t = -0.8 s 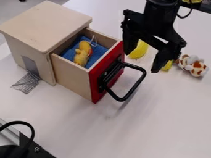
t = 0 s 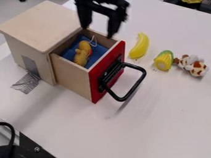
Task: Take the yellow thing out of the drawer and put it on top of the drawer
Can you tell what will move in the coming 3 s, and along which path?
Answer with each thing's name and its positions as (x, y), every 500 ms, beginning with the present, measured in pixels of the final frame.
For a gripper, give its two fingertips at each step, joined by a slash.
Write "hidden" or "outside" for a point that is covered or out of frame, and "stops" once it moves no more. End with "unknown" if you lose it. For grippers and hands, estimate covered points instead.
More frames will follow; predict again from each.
yellow plush duck: (83, 53) (83, 53) (83, 53) (83, 54) (86, 58) (83, 38) (63, 10)
black robot gripper: (84, 28)/(109, 38) (69, 37)/(92, 47) (67, 43)/(89, 55) (72, 53)/(90, 64) (81, 58)/(91, 65) (79, 37)/(85, 42) (57, 7)/(62, 11)

